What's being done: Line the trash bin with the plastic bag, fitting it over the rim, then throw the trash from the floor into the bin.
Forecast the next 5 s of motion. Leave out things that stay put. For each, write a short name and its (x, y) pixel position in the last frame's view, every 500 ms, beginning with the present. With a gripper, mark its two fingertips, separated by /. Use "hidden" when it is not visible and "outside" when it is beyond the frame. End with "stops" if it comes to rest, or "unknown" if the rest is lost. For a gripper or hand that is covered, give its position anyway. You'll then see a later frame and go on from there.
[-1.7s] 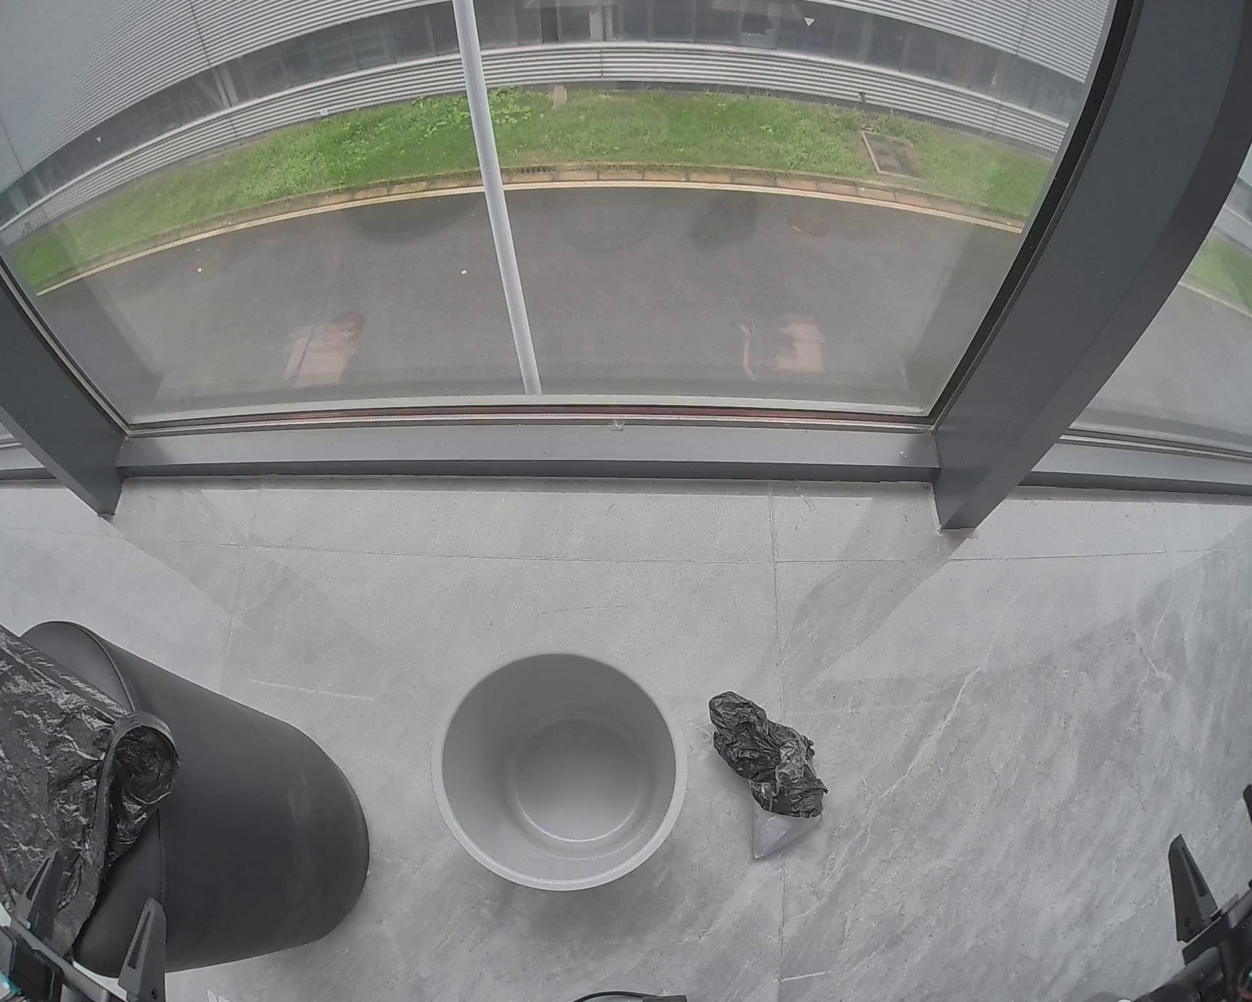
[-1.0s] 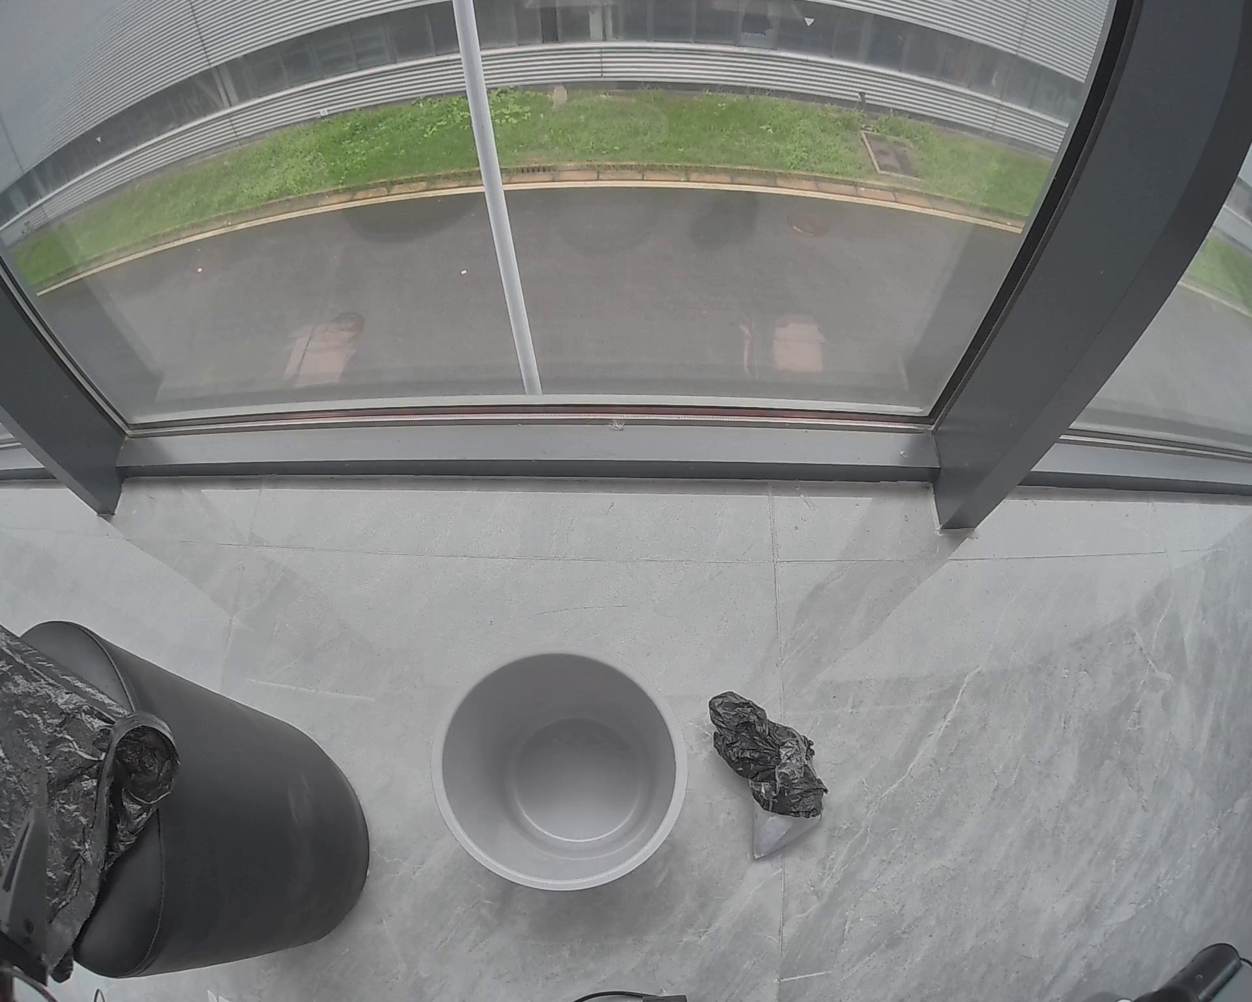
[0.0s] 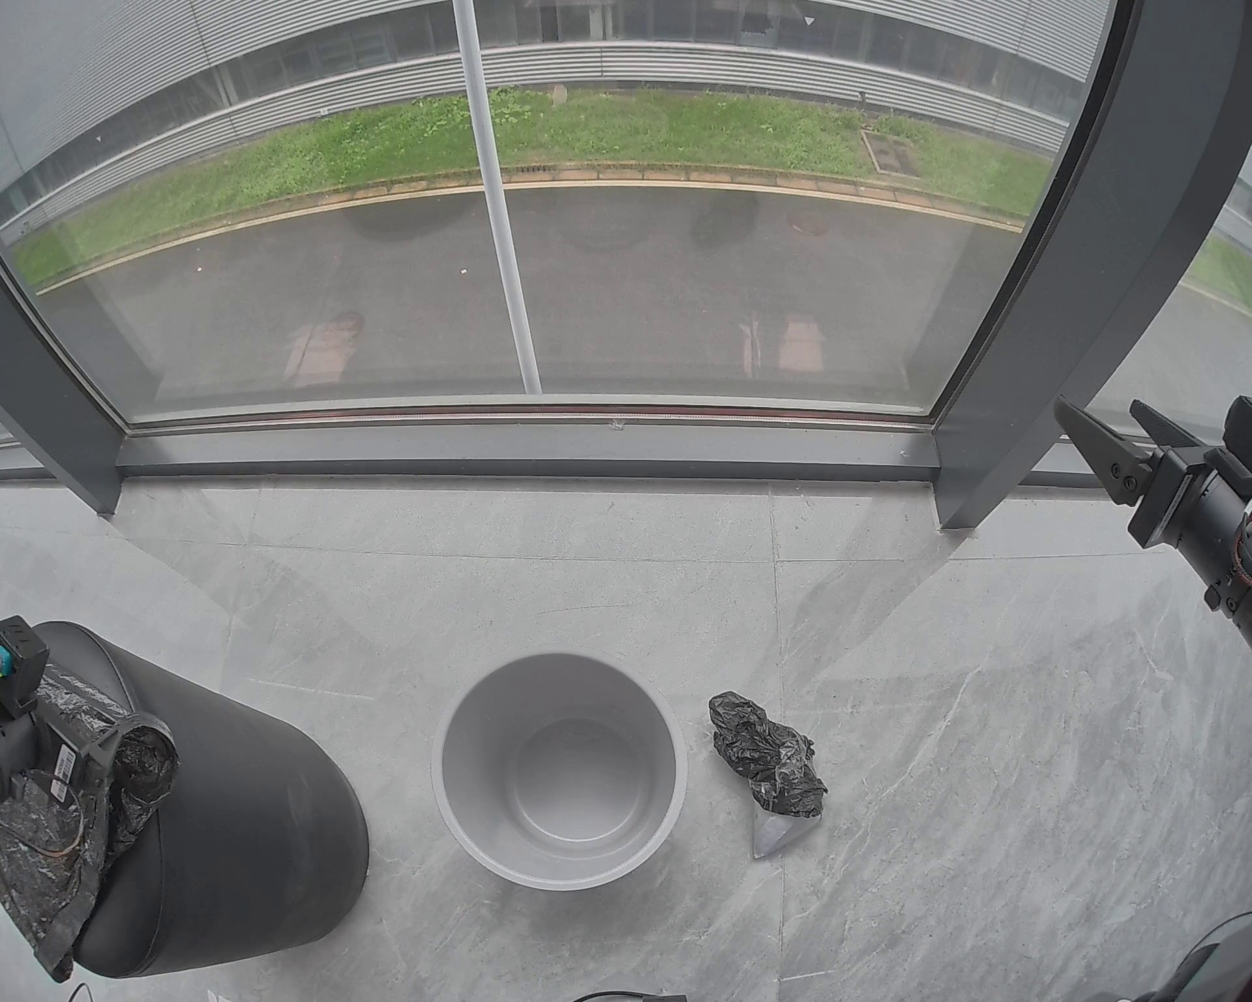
black plastic bin liner: (63, 787) (63, 787) (64, 787) (65, 787) (61, 787) (57, 785) (62, 754) (117, 674) (233, 583) (349, 492) (320, 460)
robot's left gripper: (29, 641)/(118, 729) (37, 657)/(127, 745) (69, 717)/(159, 808) (80, 686)/(169, 766) (76, 689)/(162, 763) (118, 736)/(122, 740) (122, 653)/(127, 654) (83, 473)/(87, 470) (176, 424)/(180, 420) (230, 315)/(235, 309) (236, 317)/(241, 311)
robot's right gripper: (1064, 404)/(1135, 409) (1051, 418)/(1124, 421) (1042, 428)/(1116, 429) (1039, 432)/(1113, 433) (1035, 440)/(1109, 439) (1034, 444)/(1109, 442) (1032, 451)/(1107, 447) (953, 477)/(1042, 446) (740, 482)/(872, 429) (560, 672)/(708, 571) (497, 709)/(635, 609)

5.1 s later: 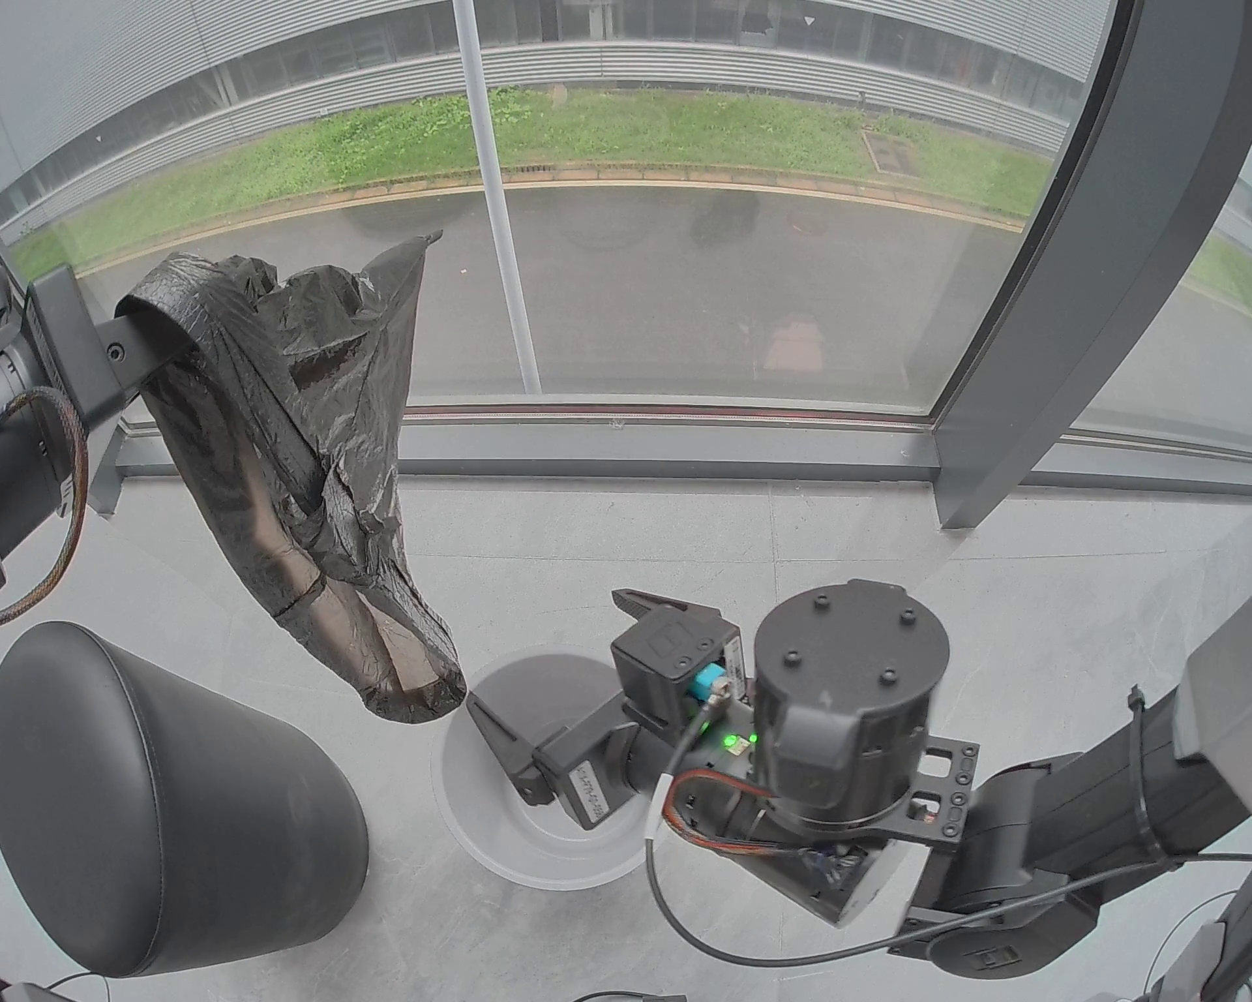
black plastic bin liner: (307, 456) (282, 476) (282, 489) (289, 500) (297, 510) (320, 541) (402, 655) (468, 755) (493, 789) (518, 767) (529, 743)
robot's left gripper: (228, 313)/(233, 307) (199, 333)/(202, 327) (180, 354)/(182, 348) (178, 356)/(179, 349) (164, 364)/(165, 357) (190, 406)/(192, 400) (241, 490)/(243, 486) (279, 578)/(283, 574) (323, 635)/(327, 631) (370, 638)/(374, 635) (404, 642)/(408, 638)
robot's right gripper: (477, 697)/(614, 601) (429, 694)/(552, 610) (415, 683)/(534, 609) (432, 698)/(542, 628) (480, 677)/(496, 667) (526, 735)/(531, 731) (592, 821)/(596, 816) (636, 938)/(640, 934) (645, 962)/(649, 958) (622, 869)/(626, 866) (615, 841)/(618, 839)

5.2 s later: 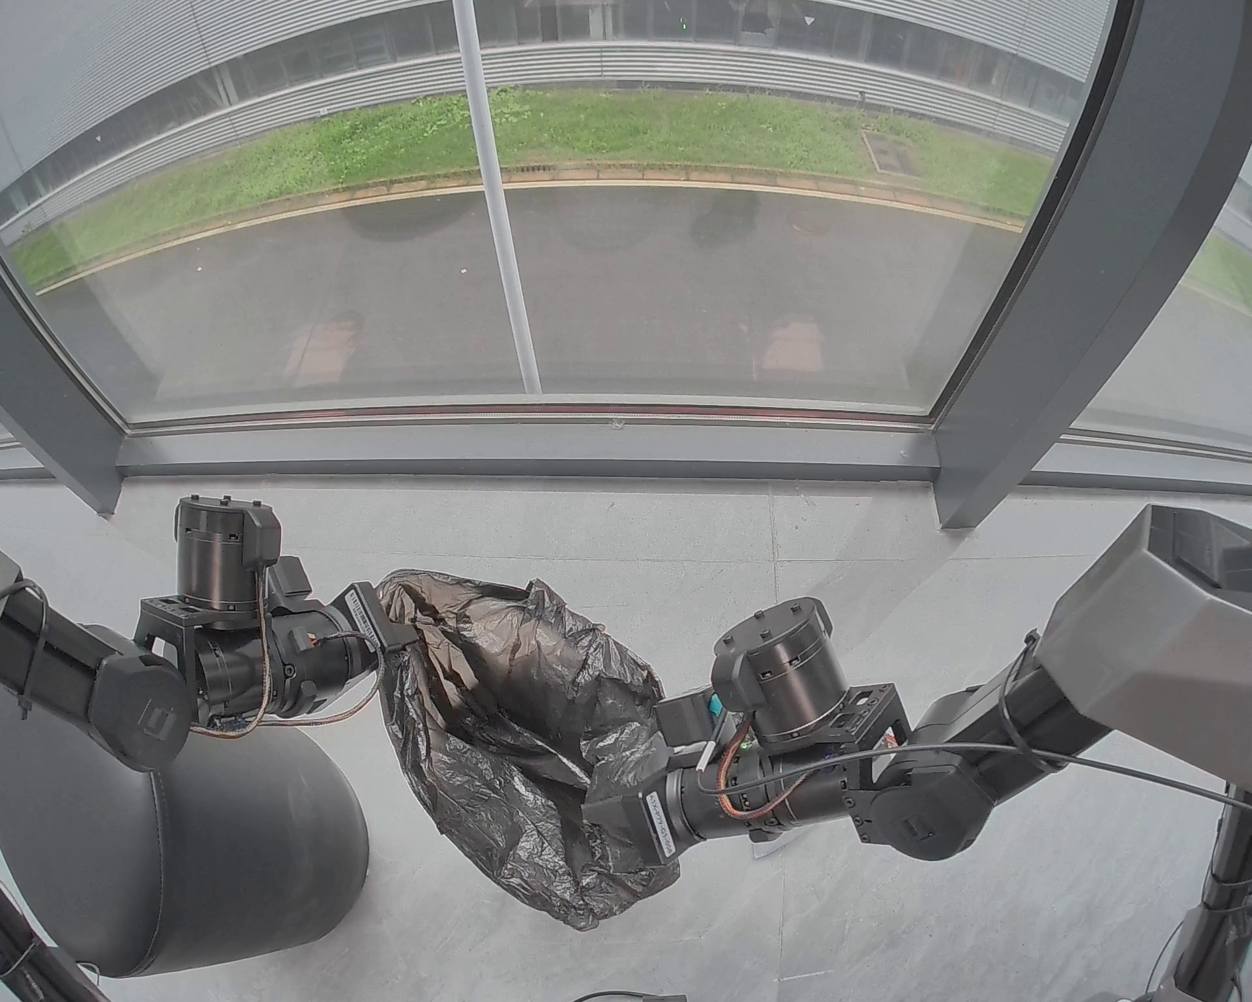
black plastic bin liner: (530, 736) (528, 716) (526, 708) (536, 745) (542, 774) (544, 790) (545, 806) (546, 809) (546, 806) stops
robot's left gripper: (412, 641)/(417, 638) (422, 621)/(426, 618) (423, 621)/(427, 618) (426, 679)/(429, 676) (435, 733)/(440, 731) (424, 778)/(428, 776) (416, 791)/(421, 789) (414, 801)/(418, 799) (413, 802)/(418, 800) (412, 797)/(417, 795) (415, 786)/(419, 784)
robot's right gripper: (589, 811)/(593, 809) (563, 760)/(566, 759) (553, 740)/(557, 738) (599, 795)/(603, 793) (631, 811)/(635, 809) (645, 827)/(649, 825) (652, 826)/(656, 824) (664, 836)/(670, 833) (642, 858)/(724, 806) (627, 747)/(716, 689) (563, 719)/(644, 657)

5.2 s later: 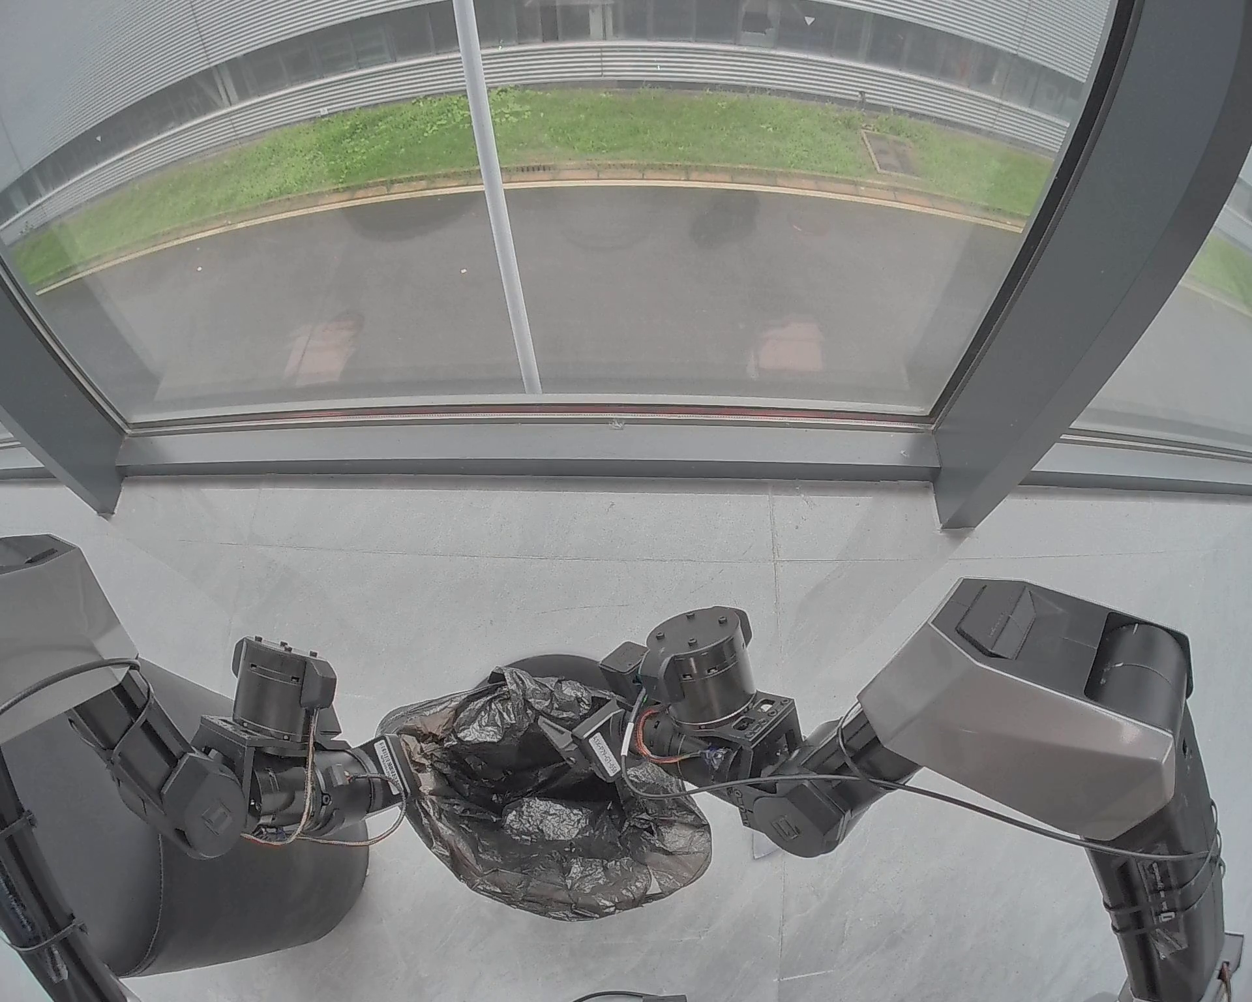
black plastic bin liner: (550, 796) (550, 796) (550, 796) (550, 796) (552, 795) (559, 790) (564, 787) (567, 783) (566, 780) (561, 791) (555, 772)
robot's left gripper: (415, 786)/(420, 784) (417, 790)/(421, 788) (418, 790)/(422, 788) (420, 791)/(424, 789) (421, 791)/(425, 789) (428, 762)/(432, 760) (433, 746)/(437, 744) (429, 755)/(433, 754) (412, 745)/(416, 744) stops
robot's right gripper: (548, 720)/(627, 658) (529, 723)/(608, 661) (518, 734)/(595, 671) (562, 707)/(570, 701) (585, 700)/(588, 698) (618, 675)/(622, 673) (649, 650)/(653, 647) (671, 671)/(674, 669) (676, 659)/(679, 657) (704, 705)/(707, 703) (694, 670)/(698, 667)

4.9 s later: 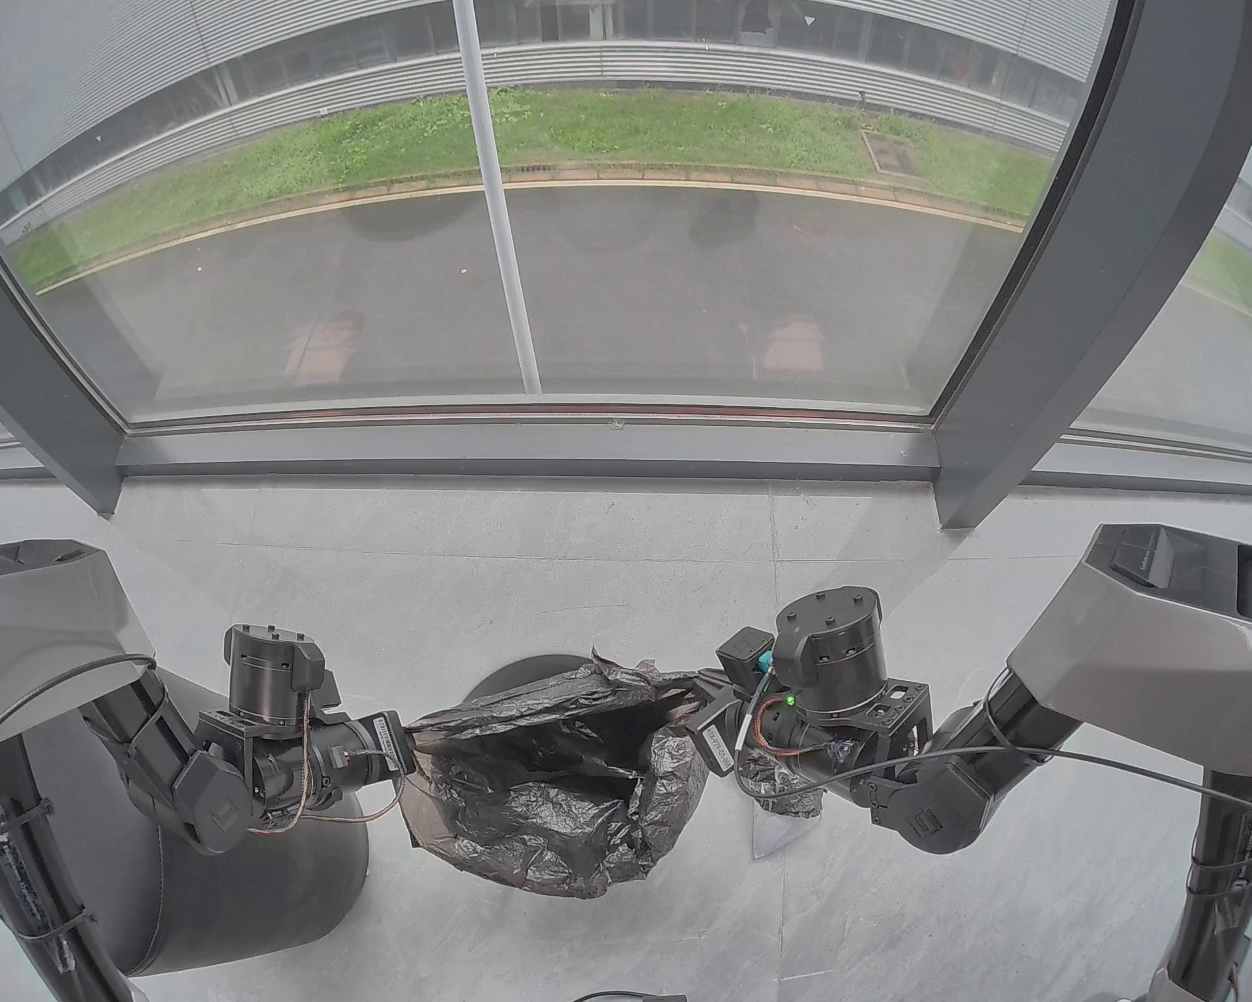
robot's left gripper: (410, 745)/(414, 744) (399, 718)/(403, 716) (390, 710)/(394, 709) (366, 720)/(433, 699) (364, 728)/(438, 708) (363, 732)/(436, 711) (362, 756)/(438, 736) (369, 763)/(447, 747) stops
robot's right gripper: (699, 678)/(703, 676) (671, 650)/(675, 647) (660, 644)/(664, 641) (657, 633)/(661, 631) (657, 618)/(660, 616) (653, 614)/(657, 612) (606, 651)/(610, 649) (575, 678)/(578, 676) (557, 714)/(560, 711) (543, 676)/(546, 674) (555, 645)/(558, 642)

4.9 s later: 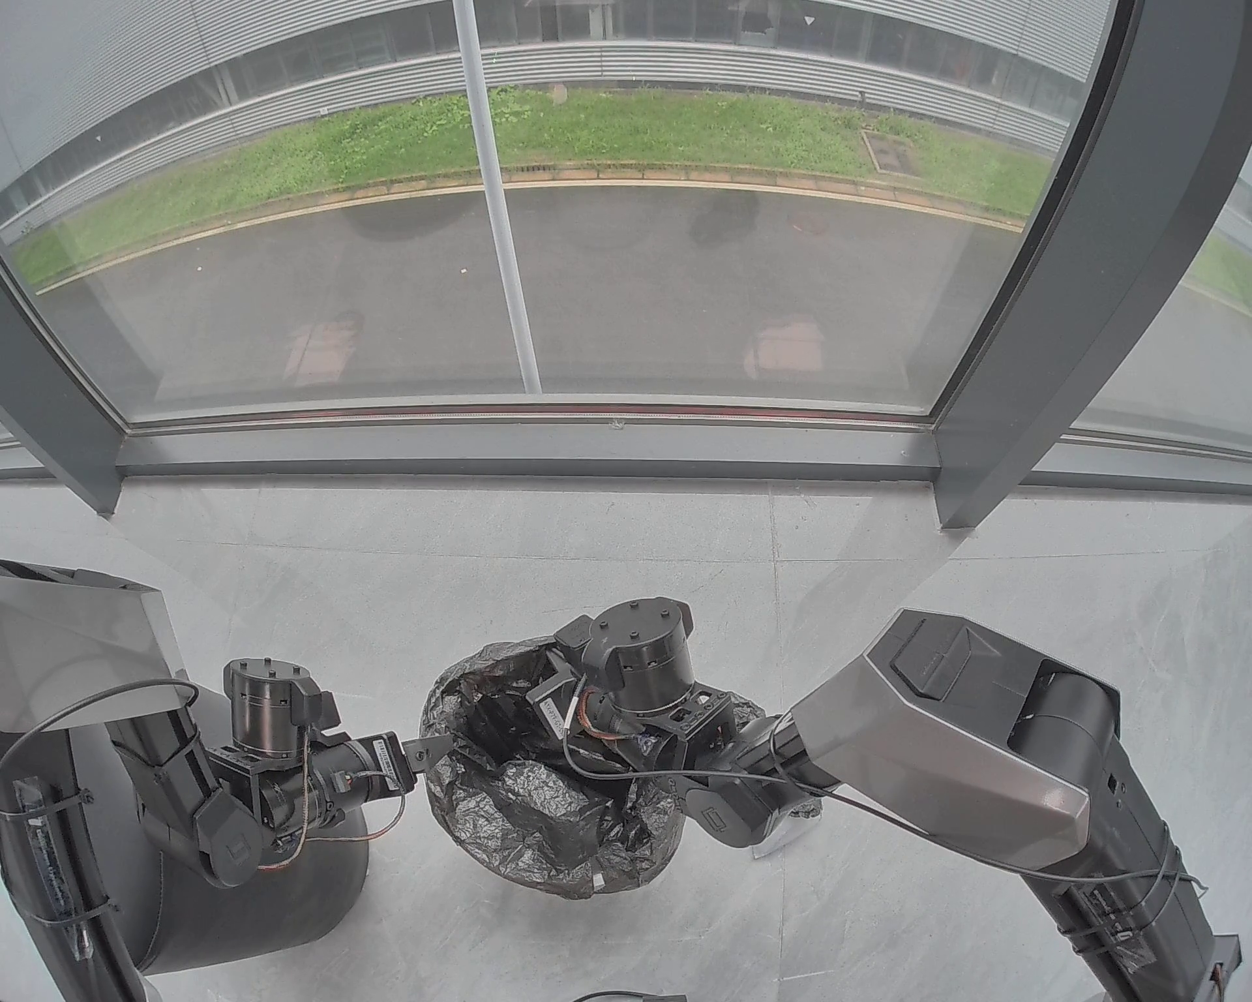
robot's left gripper: (372, 762)/(449, 746) (372, 763)/(449, 747) (376, 768)/(454, 753) (388, 802)/(472, 795) (356, 800)/(447, 801) (389, 784)/(486, 790) (416, 793)/(518, 806) (404, 811)/(504, 826) (415, 807)/(511, 831) (417, 831)/(510, 860) (415, 846)/(506, 878)
robot's right gripper: (552, 649)/(556, 647) (565, 639)/(568, 637) (572, 632)/(575, 630) (636, 676)/(640, 674) (757, 550)/(761, 549) (803, 514)/(807, 514) (803, 522)/(807, 522) (760, 534)/(840, 525) stops

